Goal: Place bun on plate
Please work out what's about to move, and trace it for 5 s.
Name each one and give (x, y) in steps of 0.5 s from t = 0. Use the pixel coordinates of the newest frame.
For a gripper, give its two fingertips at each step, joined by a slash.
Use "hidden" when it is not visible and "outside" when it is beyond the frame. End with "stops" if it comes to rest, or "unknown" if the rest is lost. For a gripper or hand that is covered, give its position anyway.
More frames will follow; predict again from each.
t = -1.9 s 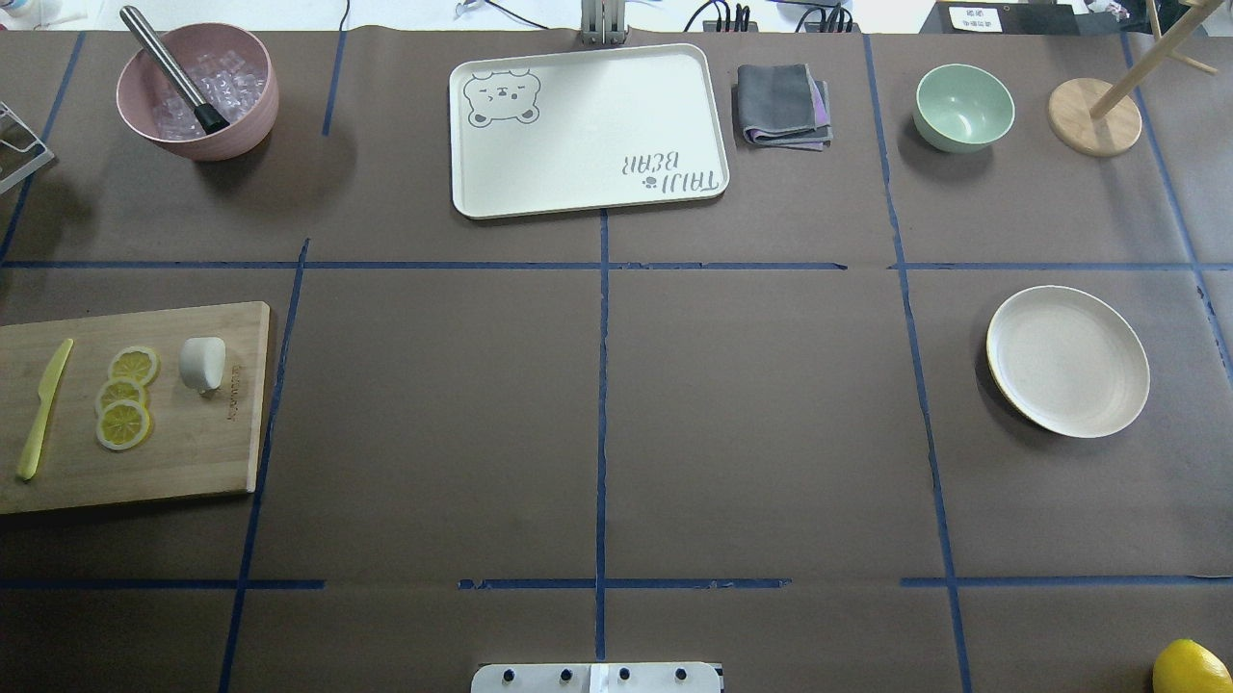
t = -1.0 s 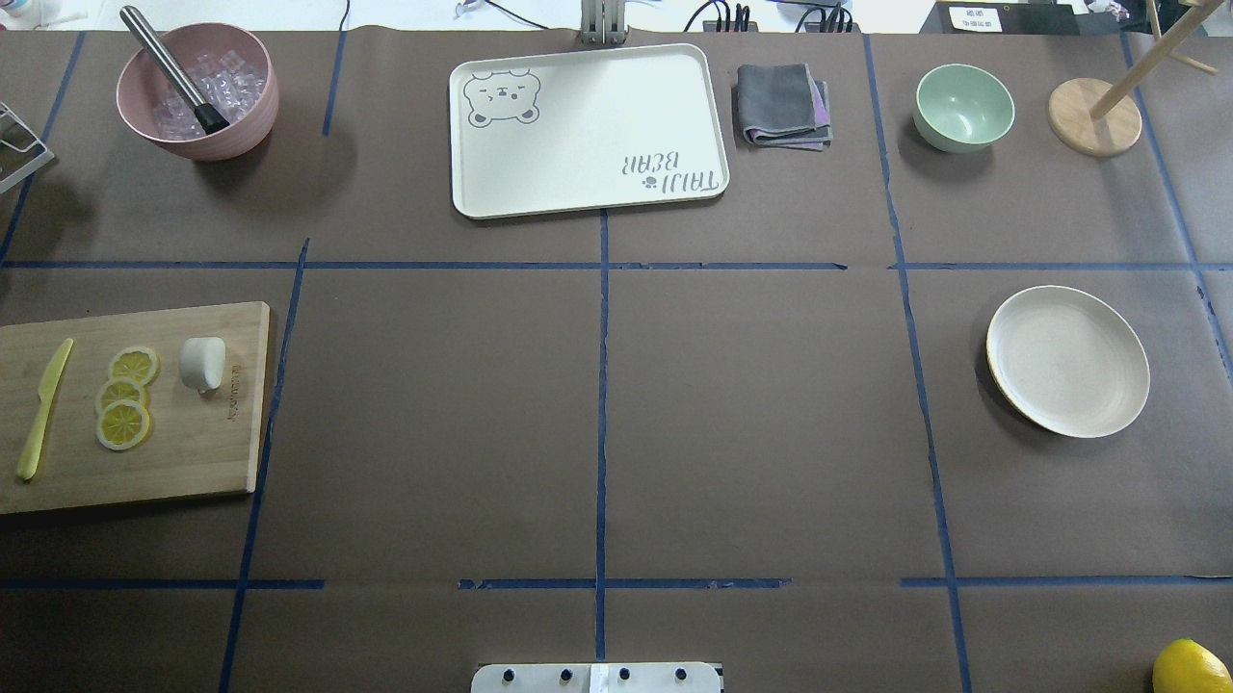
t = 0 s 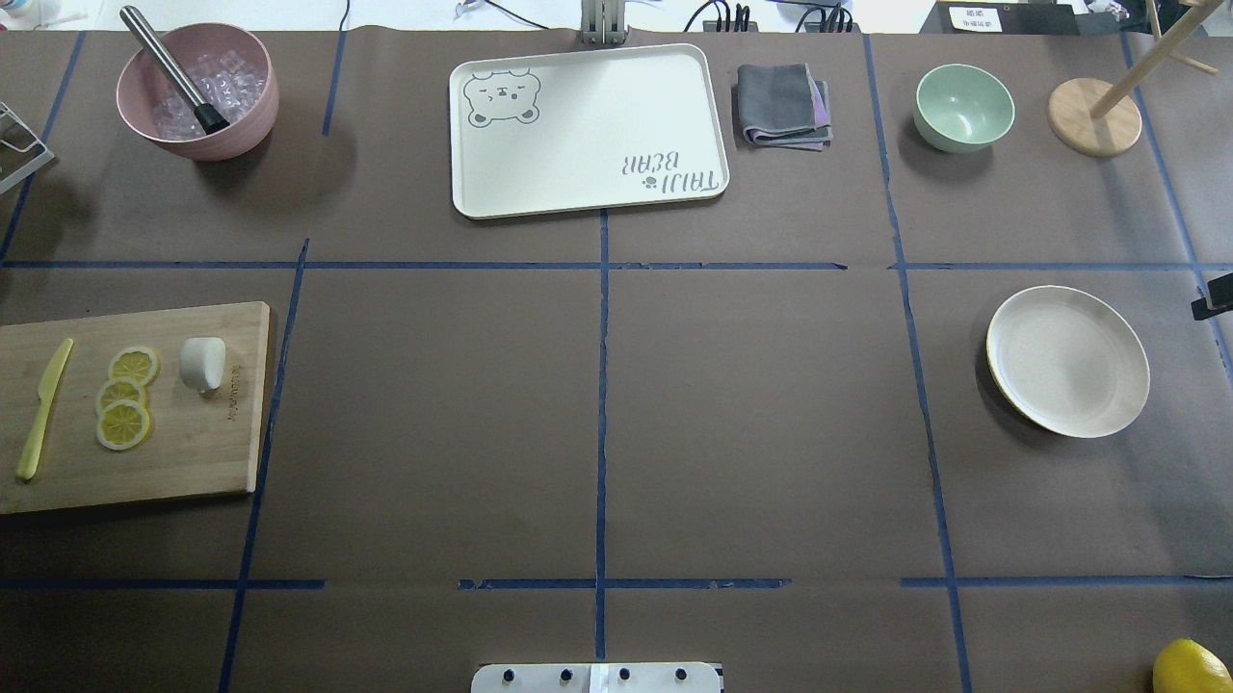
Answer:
round white plate: (1067, 360) (1067, 360) (1067, 360) (1067, 360) (1063, 360) (1037, 345) (954, 288) (775, 279) (642, 311) (603, 337) (602, 352)
robot's right gripper: (1196, 313)/outside (1139, 330)/(1204, 335) (1116, 345)/(1178, 350) (1108, 351)/(1163, 357) (1117, 356)/(1143, 358) (1113, 348)/(1116, 348) (1035, 299)/(1037, 300) (859, 293)/(862, 295) (699, 334)/(702, 335) (675, 365)/(678, 366) (673, 369)/(686, 374)

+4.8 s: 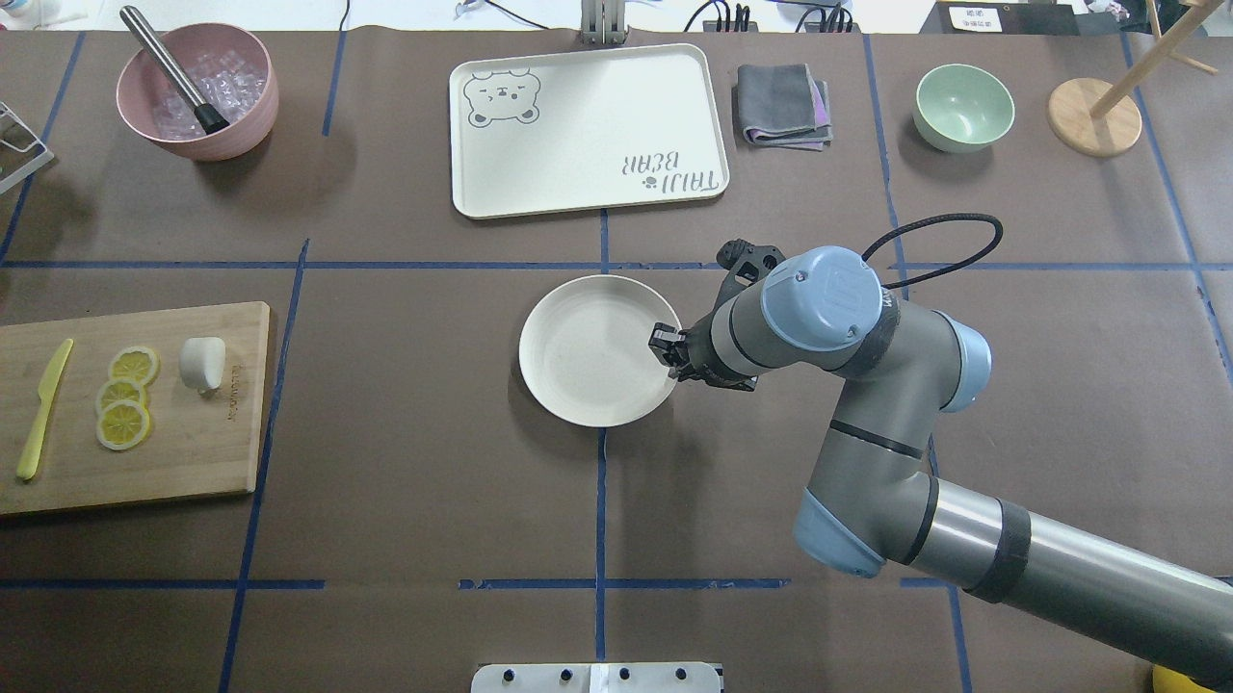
small white bun: (202, 364) (202, 364) (202, 364) (202, 364) (202, 364) (202, 364) (202, 364) (204, 363) (208, 356) (282, 334) (435, 328)
robot's left gripper: outside outside outside outside/(56, 289) (111, 346)/(191, 340) (155, 361)/(227, 356) (172, 371)/(242, 367) (190, 370)/(231, 368) (201, 362)/(220, 361) (252, 333)/(271, 331) (448, 332)/(468, 328)
robot's right gripper: (676, 370)/(680, 372) (657, 356)/(707, 378) (675, 322)/(743, 348) (732, 282)/(806, 300) (825, 227)/(905, 235) (913, 223)/(996, 224) (1002, 224)/(1086, 218) (1026, 223)/(1110, 215) (1048, 220)/(1133, 211) (1177, 227)/outside outside

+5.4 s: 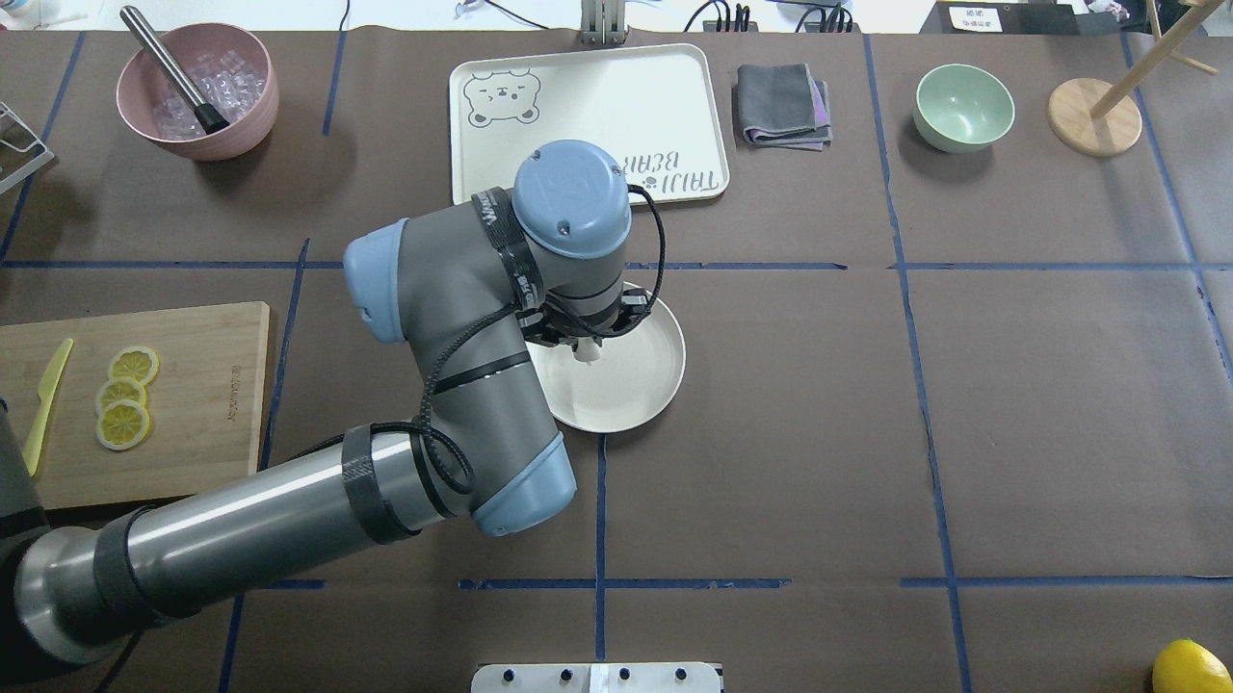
small white bun: (584, 335) (603, 347) stops
robot's left gripper: (573, 341)/(592, 337) (601, 353)/(619, 349) (597, 355)/(621, 351) (582, 356)/(631, 349) (540, 323)/(614, 314) (352, 286)/(438, 293) (109, 247)/(198, 267) outside outside outside outside

